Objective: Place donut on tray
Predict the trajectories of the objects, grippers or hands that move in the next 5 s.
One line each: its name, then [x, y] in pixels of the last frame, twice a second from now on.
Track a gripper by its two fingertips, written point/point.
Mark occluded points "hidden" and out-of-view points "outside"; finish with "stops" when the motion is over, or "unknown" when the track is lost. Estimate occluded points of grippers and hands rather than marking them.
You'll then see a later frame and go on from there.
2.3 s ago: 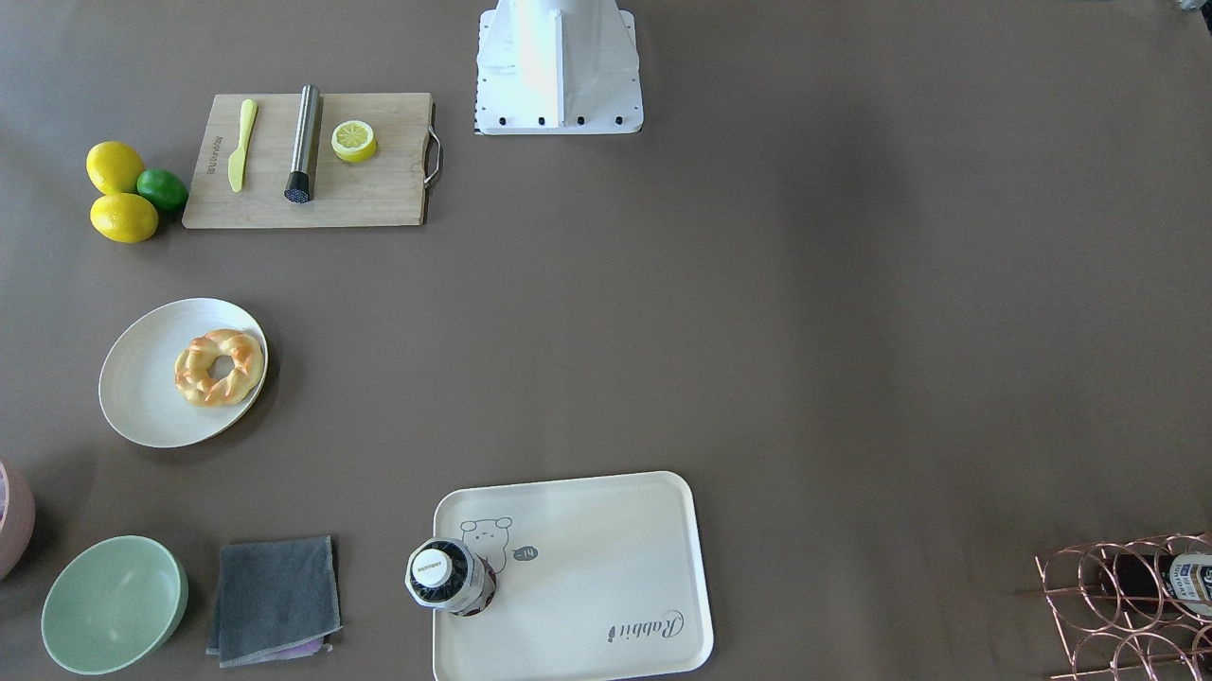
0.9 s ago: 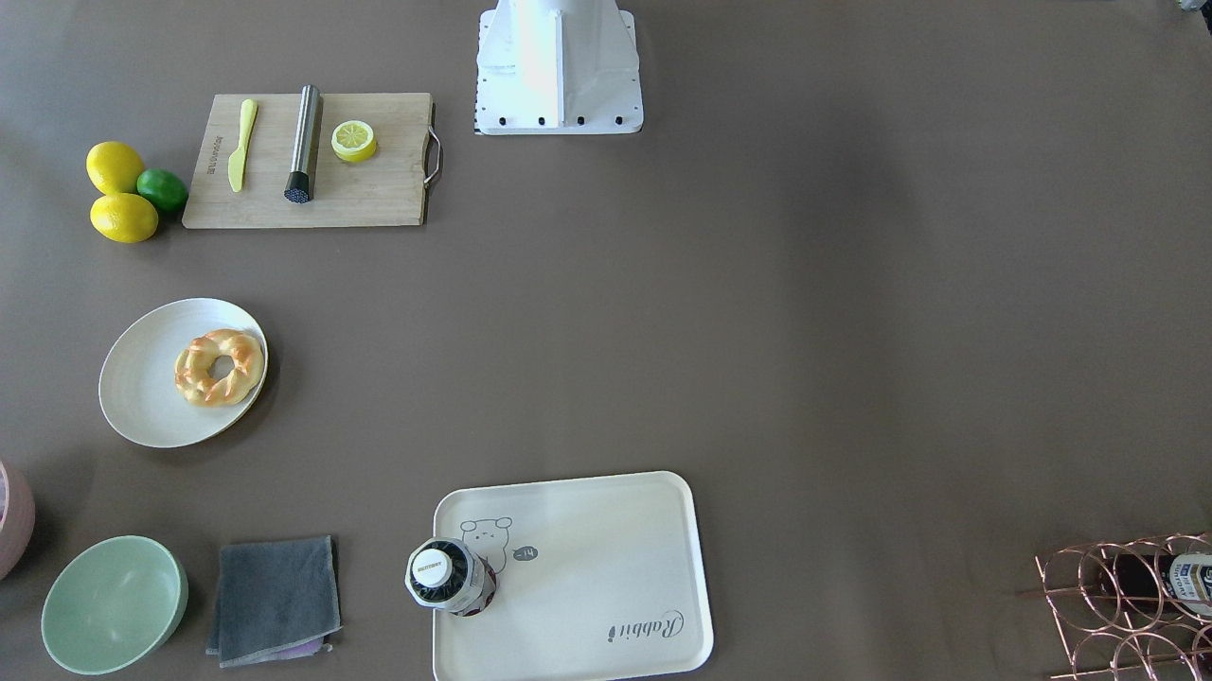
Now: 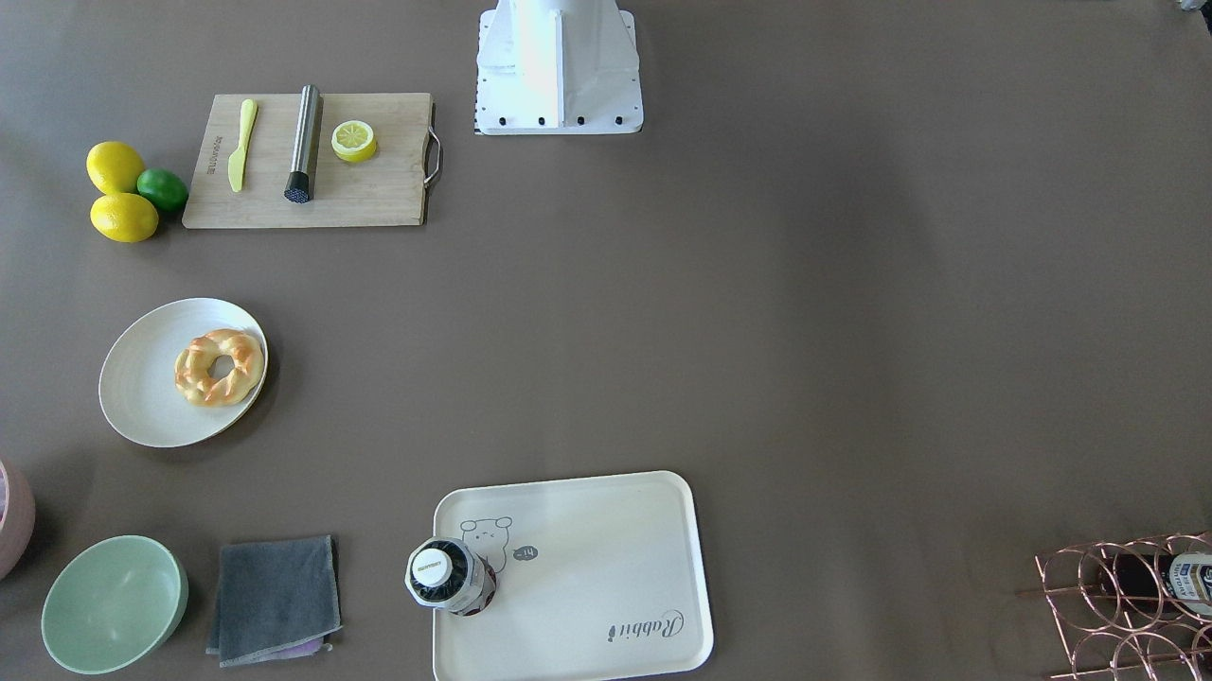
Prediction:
white round plate: [184, 373] [184, 373] [184, 373] [184, 373] [184, 373] [205, 366] [240, 356] [399, 318] [558, 280] [656, 256] [666, 253]
golden braided donut: [220, 367] [220, 367] [220, 367] [220, 367] [220, 367] [240, 362] [274, 354] [426, 317] [579, 281] [673, 258] [683, 256]
robot's left gripper: outside outside [1163, 321]/[1093, 305] [1136, 322]/[1067, 305] [1134, 326]/[1065, 308] [1134, 326]/[1065, 308] [1127, 319]/[1059, 301] [1064, 299]/[1005, 280] [923, 275]/[868, 255] [835, 266]/[783, 246] [805, 254]/[758, 234]
robot's right gripper: outside outside [109, 350]/[30, 360] [144, 385]/[81, 395] [151, 385]/[105, 393] [131, 383]/[129, 384] [156, 367]/[154, 368] [291, 328]/[289, 328] [499, 280]/[497, 280] [577, 257]/[575, 257] [587, 249]/[585, 249]

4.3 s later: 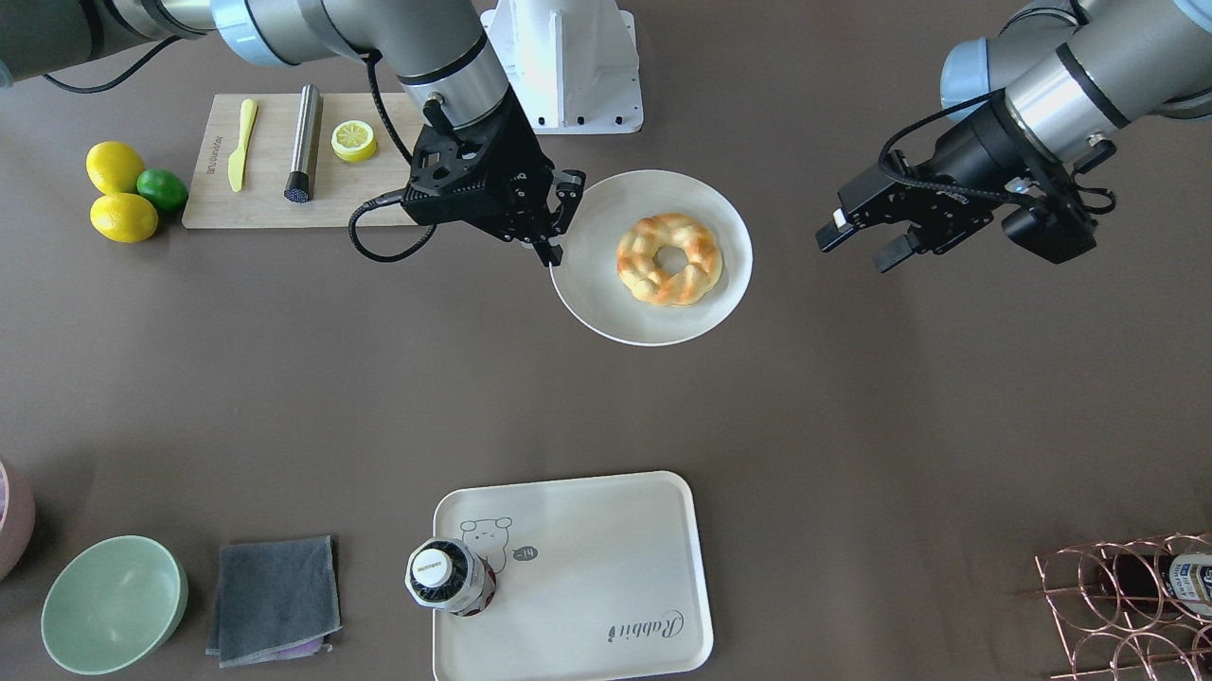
white round plate: [651, 257] [662, 254] [673, 252] [680, 250] [681, 250] [681, 250] [680, 251] [686, 246] [690, 294] [694, 361] [682, 480]
golden braided donut: [669, 259] [679, 257] [690, 255] [697, 253] [698, 252] [698, 253] [697, 255] [701, 251] [705, 297] [709, 361] [695, 475]
robot's left gripper: [872, 267]/[819, 246] [811, 260]/[760, 240] [792, 252]/[761, 238] [785, 251]/[760, 241] [783, 251]/[760, 241] [780, 251]/[759, 242] [771, 248]/[768, 248] [773, 251]/[770, 250] [784, 274]/[782, 273] [791, 328]/[788, 328] [768, 450]/[765, 450]
robot's right gripper: [556, 261]/[554, 262] [586, 250]/[584, 250] [585, 247]/[583, 248] [587, 244]/[584, 245] [588, 244]/[586, 244] [587, 246]/[585, 246] [585, 247]/[583, 247] [606, 244]/[569, 247] [629, 215]/[544, 226] [602, 208]/[517, 219] [540, 205]/[454, 219]

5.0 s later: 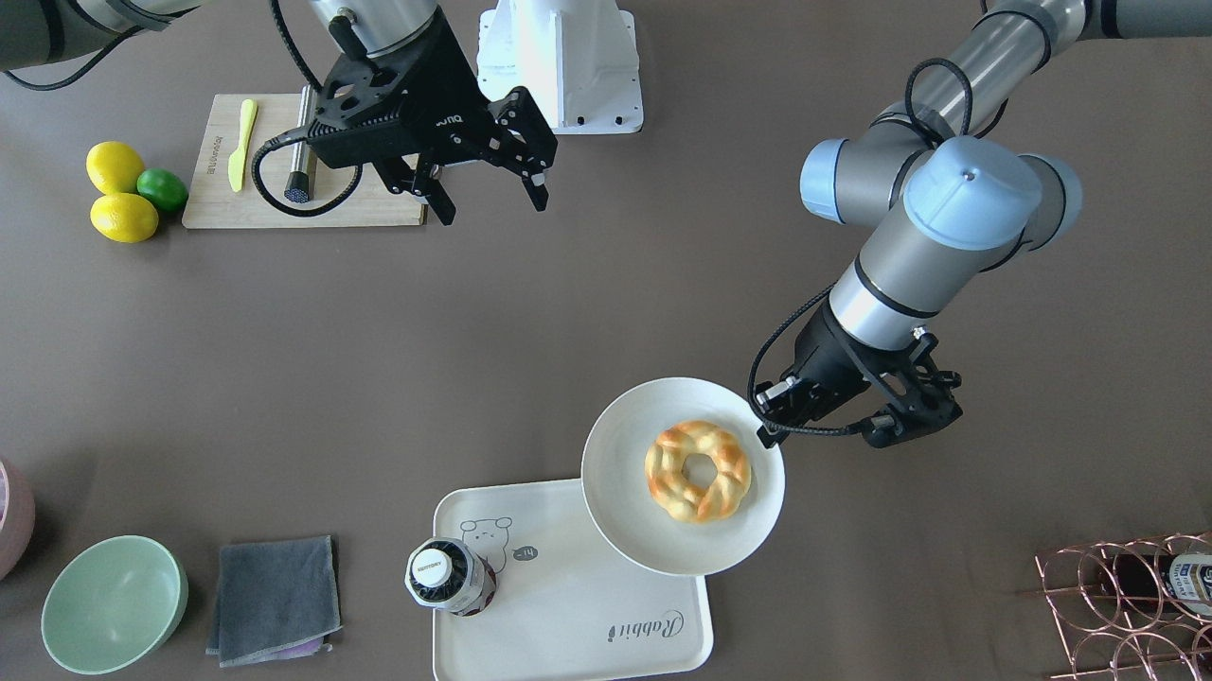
white round plate: [684, 477] [662, 533] [640, 590] [628, 594] [619, 589] stops
golden braided donut: [697, 471] [675, 529] [653, 587] [640, 589] [630, 581] [621, 575] stops
robot's left gripper: [769, 441]/[766, 441] [758, 546]/[755, 547] [721, 566]/[719, 567] [690, 549]/[686, 550] [716, 541]/[669, 553] [861, 494]/[784, 504] [1101, 444]/[1010, 442] outside outside outside outside
robot's right gripper: [543, 206]/[458, 220] [527, 202]/[441, 217] [507, 217]/[422, 234] [488, 230]/[404, 246] [419, 263]/[332, 278] [181, 318]/[85, 338] outside outside outside outside outside

